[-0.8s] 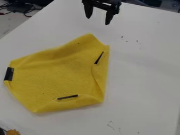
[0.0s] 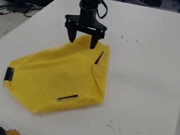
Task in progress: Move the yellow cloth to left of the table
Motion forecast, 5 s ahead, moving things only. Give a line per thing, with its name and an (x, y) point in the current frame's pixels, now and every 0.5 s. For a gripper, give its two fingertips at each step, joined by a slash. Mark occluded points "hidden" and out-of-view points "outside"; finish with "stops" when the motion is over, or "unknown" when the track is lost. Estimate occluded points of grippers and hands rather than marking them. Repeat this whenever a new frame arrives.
yellow cloth: (61, 76) (61, 76) (61, 76) (61, 76) (61, 74) (61, 80) (65, 85) (69, 89) stops
black robot gripper: (72, 42)/(92, 49) (65, 58)/(85, 63) (59, 74)/(79, 77) (61, 77)/(79, 79) (64, 77)/(74, 78) (67, 80)/(72, 81) (74, 84)/(78, 84) (81, 87)/(86, 87) (73, 81)/(87, 81) (58, 76)/(81, 76) (49, 82)/(71, 82)

